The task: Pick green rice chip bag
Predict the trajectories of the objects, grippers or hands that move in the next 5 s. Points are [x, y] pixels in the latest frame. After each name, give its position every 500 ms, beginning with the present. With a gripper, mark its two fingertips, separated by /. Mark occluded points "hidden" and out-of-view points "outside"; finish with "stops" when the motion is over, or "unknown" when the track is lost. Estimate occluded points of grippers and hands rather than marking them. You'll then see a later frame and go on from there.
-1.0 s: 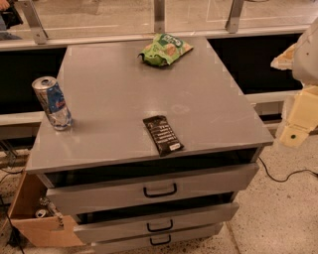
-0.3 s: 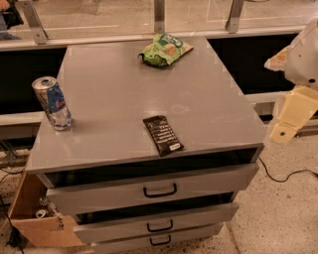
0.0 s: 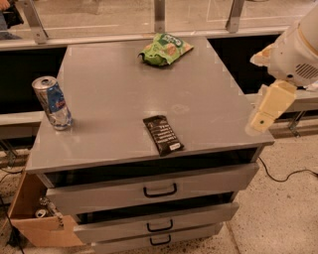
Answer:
robot gripper: [251, 132]/[251, 60] [221, 106]/[229, 45] [198, 79]/[212, 24] [182, 60]/[201, 9] [177, 60]/[196, 9] [155, 60]/[179, 16] [142, 61]/[166, 24] [142, 63]/[166, 30] [144, 63]/[166, 34] [147, 62]/[164, 37] [151, 59]/[163, 39]

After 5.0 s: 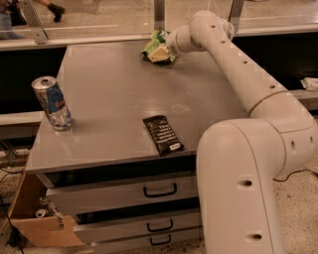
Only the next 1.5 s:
green rice chip bag: [162, 47] [161, 45] [157, 40] [147, 23]
robot gripper: [151, 59]/[163, 39] [151, 49]/[158, 37] [146, 35]/[151, 28] [142, 16]/[146, 11]

